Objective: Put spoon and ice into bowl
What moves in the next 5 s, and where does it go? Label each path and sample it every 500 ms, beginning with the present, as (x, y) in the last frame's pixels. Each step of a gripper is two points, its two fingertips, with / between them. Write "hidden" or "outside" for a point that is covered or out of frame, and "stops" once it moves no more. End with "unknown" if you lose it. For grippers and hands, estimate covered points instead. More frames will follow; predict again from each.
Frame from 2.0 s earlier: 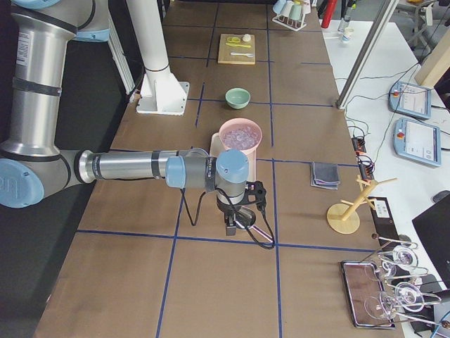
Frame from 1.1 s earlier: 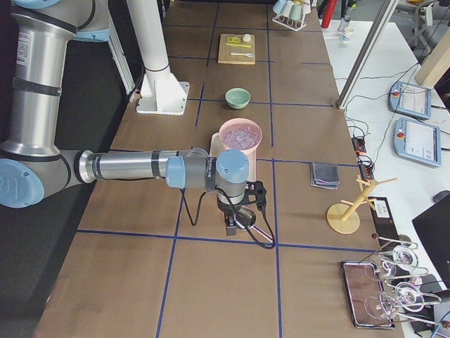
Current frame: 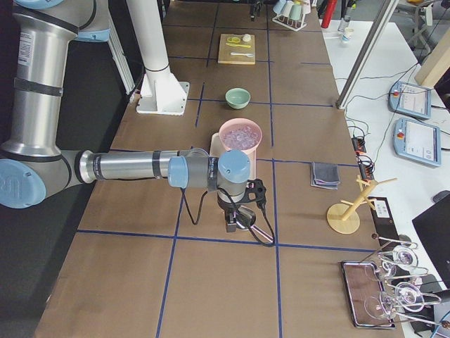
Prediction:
white spoon: (242, 54) (242, 54) (242, 54) (242, 54) (242, 54) (242, 54) (242, 54) (242, 54) (243, 57) (244, 62) (238, 72)
robot's left gripper: (258, 15)/(252, 20) (252, 29)/(249, 35) (245, 43)/(242, 50) (240, 49)/(237, 56) (240, 52)/(237, 58) (239, 53)/(237, 58) (239, 53)/(237, 58) (238, 55)/(238, 57) (239, 54)/(239, 56) (242, 60)/(240, 61) (236, 70)/(235, 71)

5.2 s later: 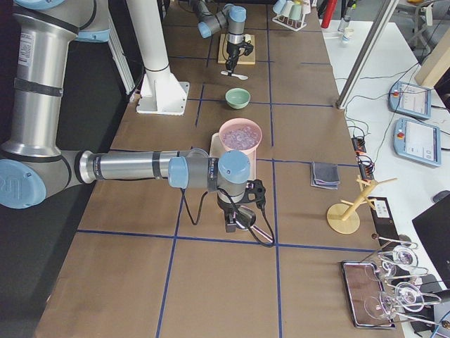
white spoon: (235, 75) (234, 84) (233, 93) (233, 97) (233, 97) (233, 97) hidden hidden hidden hidden hidden
robot's left gripper: (231, 75)/(230, 76) (225, 90)/(224, 91) (226, 91)/(222, 95) (236, 77)/(231, 84) (249, 46)/(243, 53) (255, 12)/(251, 19) outside stops
robot's right gripper: (226, 203)/(229, 227) (226, 204)/(228, 228) (225, 204)/(228, 228) (228, 201)/(231, 225) (233, 184)/(236, 207) (242, 162)/(245, 183) (248, 136)/(250, 154) (244, 121)/(248, 136) (238, 125)/(244, 137) (235, 129)/(246, 138) (235, 133)/(246, 140)

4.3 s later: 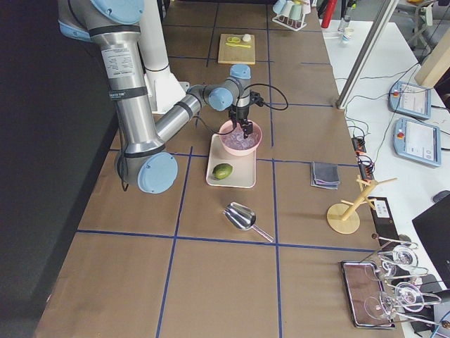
clear ice cube: (241, 137) (241, 137) (241, 137) (242, 135) (243, 129) (242, 120) (238, 106) (235, 93) hidden hidden hidden
robot's right gripper: (235, 128)/(245, 138) (235, 131)/(246, 139) (236, 134)/(246, 141) (239, 137)/(243, 139) (241, 133)/(244, 136) (241, 109)/(241, 112) (236, 93)/(235, 96) (236, 90)/(235, 93) (238, 89)/(235, 95) (245, 85)/(242, 95) (263, 102)/(263, 114)

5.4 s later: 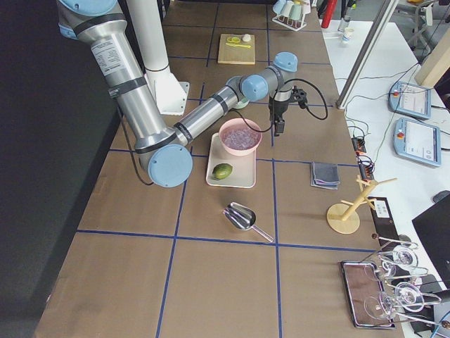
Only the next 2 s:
robot's right gripper: (272, 122)/(276, 137) (259, 162)/(266, 182) (227, 205)/(230, 229) (212, 216)/(214, 241) (213, 215)/(215, 240)

